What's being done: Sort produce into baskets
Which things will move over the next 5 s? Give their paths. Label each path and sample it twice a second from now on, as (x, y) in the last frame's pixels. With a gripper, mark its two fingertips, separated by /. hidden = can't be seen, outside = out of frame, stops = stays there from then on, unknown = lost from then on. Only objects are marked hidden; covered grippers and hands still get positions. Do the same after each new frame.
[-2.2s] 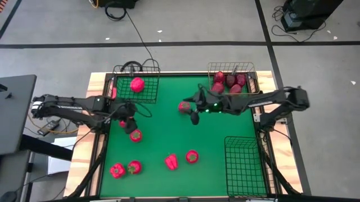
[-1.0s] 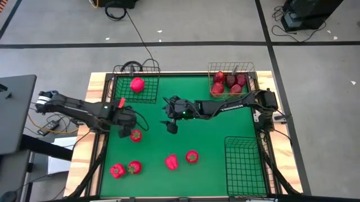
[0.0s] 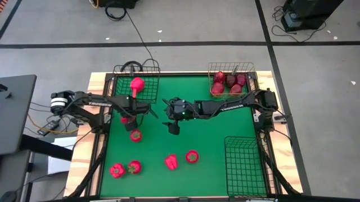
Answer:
red bell pepper: (127, 118) (128, 120) (129, 116) (136, 104) (143, 92) (150, 80) (147, 88) (145, 94) stops
robot's left gripper: (127, 111)/(131, 123) (128, 113)/(132, 123) (131, 110)/(135, 121) (142, 92)/(146, 104) (141, 78)/(148, 88) (146, 73)/(154, 82) (142, 75)/(150, 86) (135, 110)/(139, 125) (131, 144)/(133, 160) (117, 161)/(123, 176) (117, 163)/(124, 177)
robot's right gripper: (162, 124)/(164, 111) (164, 124)/(166, 111) (166, 123)/(168, 111) (166, 123)/(168, 111) (179, 119)/(181, 106) (193, 106)/(198, 94) (193, 106)/(198, 94) (193, 106)/(198, 94) (193, 109)/(198, 97) (191, 109)/(195, 96) (190, 109)/(193, 96)

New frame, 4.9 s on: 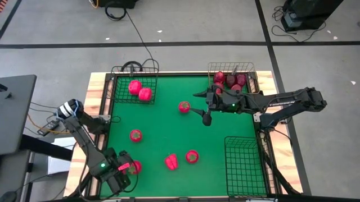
red bell pepper: hidden hidden (119, 165) (125, 145) (132, 126) hidden (133, 94) (132, 96) stops
robot's left gripper: (117, 163)/(124, 177) (113, 164)/(120, 177) (113, 166)/(117, 177) (116, 138)/(123, 148) (126, 104)/(135, 113) (129, 85)/(139, 92) (128, 90)/(137, 97) (128, 87)/(138, 96) (158, 103)/(164, 115) (173, 140)/(169, 154) (176, 155)/(169, 168)
robot's right gripper: (190, 109)/(193, 96) (190, 109)/(193, 96) (190, 109)/(193, 96) (190, 109)/(193, 96) (191, 110)/(194, 98) (193, 112)/(196, 99) (193, 112)/(197, 100) (193, 111)/(197, 99) (197, 109)/(203, 98) (200, 136)/(204, 124) (200, 135)/(204, 123)

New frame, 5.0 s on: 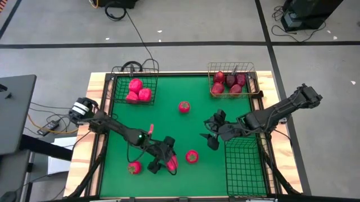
red bell pepper: (171, 162) (173, 162) (170, 131) (158, 98) (152, 96) (146, 93) (140, 91) (138, 89) stops
robot's left gripper: (176, 155)/(169, 168) (177, 156)/(171, 166) (171, 125)/(170, 136) (155, 93)/(160, 103) (139, 79)/(148, 86) (133, 80)/(144, 88) (144, 82)/(153, 91) (161, 104)/(167, 116) (164, 113)/(170, 126) (165, 109)/(173, 121) (167, 115)/(174, 127)
robot's right gripper: (200, 135)/(204, 123) (200, 135)/(204, 123) (200, 135)/(204, 123) (201, 134)/(205, 123) (200, 134)/(205, 123) (200, 134)/(205, 123) (200, 131)/(205, 120) (198, 130)/(203, 118) (193, 124)/(196, 113) (188, 110)/(191, 100) (182, 111)/(185, 100)

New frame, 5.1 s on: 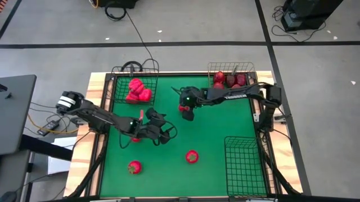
red tomato: (184, 107) (184, 106) (185, 106) (192, 115) (208, 137) (228, 152) (242, 158) (241, 156) stops
robot's left gripper: (167, 115)/(174, 127) (167, 116)/(174, 128) (167, 117)/(174, 128) (167, 117)/(174, 128) (167, 117)/(174, 128) (167, 117)/(174, 128) (167, 117)/(174, 128) (168, 119)/(175, 130) (174, 124)/(179, 137) (177, 127)/(181, 141) (184, 137)/(186, 150)
robot's right gripper: (182, 111)/(185, 99) (182, 112)/(186, 100) (183, 109)/(185, 103) (187, 112)/(189, 105) (203, 134)/(204, 125) (232, 159)/(232, 149) (245, 163)/(246, 154) (244, 158)/(248, 146) (237, 154)/(242, 142) (231, 169)/(229, 154) (211, 161)/(210, 146)

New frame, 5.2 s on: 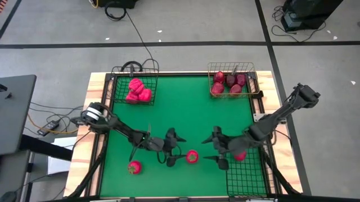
red tomato: (192, 157) (191, 157) (190, 158) (191, 155) (206, 145) (230, 147) (245, 151) (247, 152) stops
robot's left gripper: (187, 142)/(187, 156) (186, 143)/(186, 157) (186, 144)/(186, 156) (186, 143)/(186, 156) (185, 143)/(185, 155) (184, 142)/(185, 154) (183, 142)/(184, 154) (182, 141)/(184, 153) (169, 138)/(172, 150) (150, 136)/(155, 148) (132, 130)/(139, 140)
robot's right gripper: (205, 158)/(203, 144) (195, 161)/(192, 148) (191, 165)/(188, 152) (192, 161)/(190, 150) (203, 149)/(202, 138) (231, 155)/(229, 143) (248, 159)/(250, 147) (254, 158)/(257, 145) (252, 156)/(258, 144) (254, 152)/(262, 140) (239, 153)/(246, 140)

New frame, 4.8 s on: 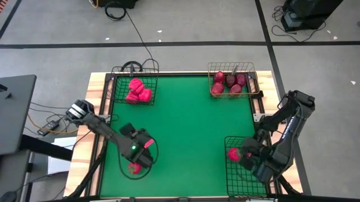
red tomato: hidden hidden hidden (155, 127) (165, 129) (162, 125) (155, 118) (148, 111) (140, 108) (140, 108) (146, 112)
robot's left gripper: (136, 132)/(143, 142) (130, 130)/(137, 140) (135, 136)/(140, 145) (145, 134)/(148, 141) (163, 139)/(164, 145) (163, 135)/(165, 141) (155, 125)/(157, 131) (154, 117)/(157, 122) (145, 109)/(151, 114) (155, 123)/(158, 127) (156, 119)/(160, 125)
robot's right gripper: (241, 151)/(249, 139) (238, 158)/(244, 144) (237, 157)/(243, 143) (235, 156)/(241, 142) (226, 152)/(232, 138) (191, 146)/(193, 131) (170, 131)/(172, 117) (171, 127)/(173, 114) (171, 131)/(172, 118) (171, 133)/(172, 120) (172, 134)/(173, 122)

